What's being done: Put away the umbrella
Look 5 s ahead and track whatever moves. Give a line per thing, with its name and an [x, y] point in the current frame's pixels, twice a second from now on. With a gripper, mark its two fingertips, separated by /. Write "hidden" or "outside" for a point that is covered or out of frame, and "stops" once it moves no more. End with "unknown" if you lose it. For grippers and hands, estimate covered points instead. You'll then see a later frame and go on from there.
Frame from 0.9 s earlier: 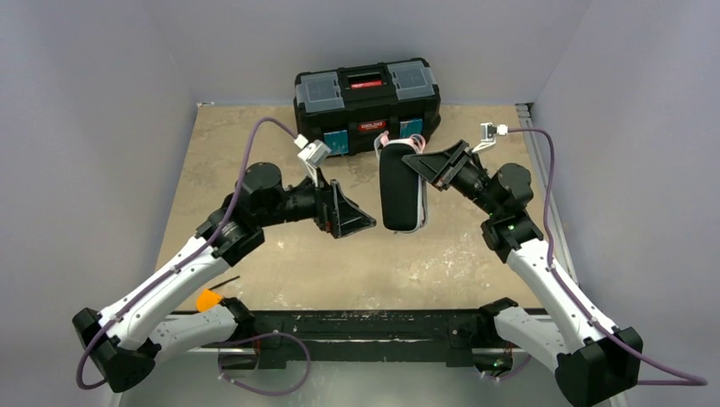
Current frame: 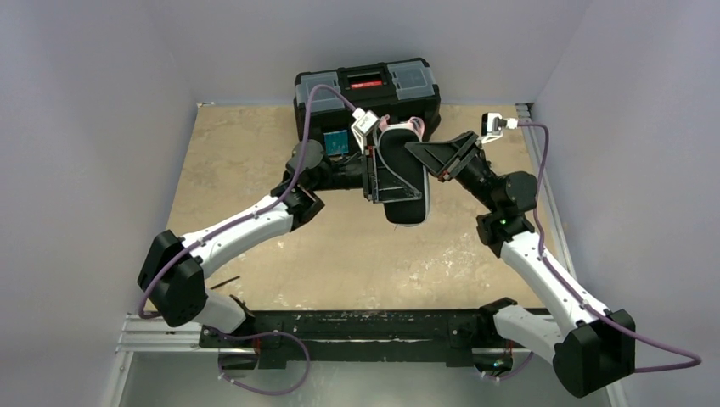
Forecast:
black zippered umbrella case: [403, 174] [404, 176] [363, 152] [353, 137] [361, 137] [361, 136] [357, 134] [352, 137] [345, 147] [337, 160] [341, 169]
robot's left gripper: [421, 190]/[421, 194] [419, 193]/[423, 195] [372, 165]/[386, 168] [357, 143]/[374, 149] [363, 144]/[381, 150] [364, 142]/[381, 148] [360, 140]/[377, 146] [354, 142]/[372, 147] [351, 152]/[368, 157] [347, 169]/[360, 179] [351, 184]/[363, 195]
robot's right gripper: [406, 143]/[405, 144] [407, 151]/[407, 150] [413, 163]/[430, 148] [363, 217]/[376, 191] [352, 201]/[362, 184] [353, 192]/[360, 180] [355, 181]/[356, 179] [353, 179]/[354, 178] [365, 175]/[366, 174] [363, 177]/[364, 176] [362, 183]/[363, 181]

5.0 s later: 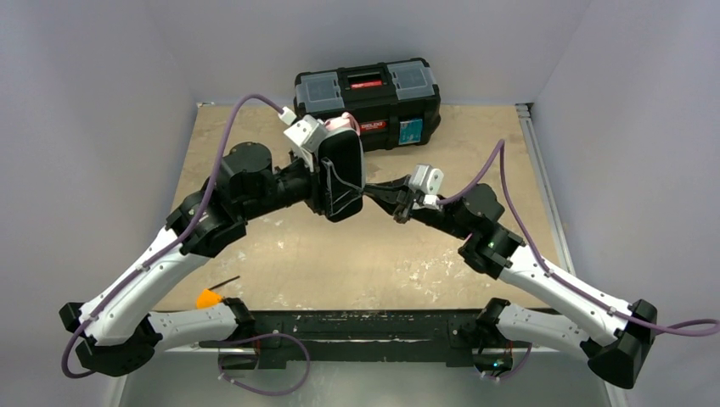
black zippered umbrella case: [341, 170] [346, 187] [353, 194] [357, 201] [369, 221] [382, 236] [395, 226] [416, 219] stops
robot's left gripper: [352, 184]/[364, 195] [354, 192]/[365, 202] [362, 211]/[372, 221] [362, 218]/[372, 227] [366, 260]/[378, 265] [383, 256]/[394, 258] [381, 235]/[403, 231] [351, 219]/[374, 210] [306, 207]/[336, 207] [241, 211]/[279, 209] [219, 211]/[254, 204]
robot's right gripper: [363, 183]/[364, 181] [366, 166]/[367, 164] [374, 154]/[375, 152] [370, 153]/[371, 151] [394, 145]/[429, 130] [495, 29]/[482, 47] [421, 45]/[425, 72] [417, 47]/[419, 75] [405, 105]/[429, 125] [441, 160]/[473, 177] [450, 176]/[483, 195]

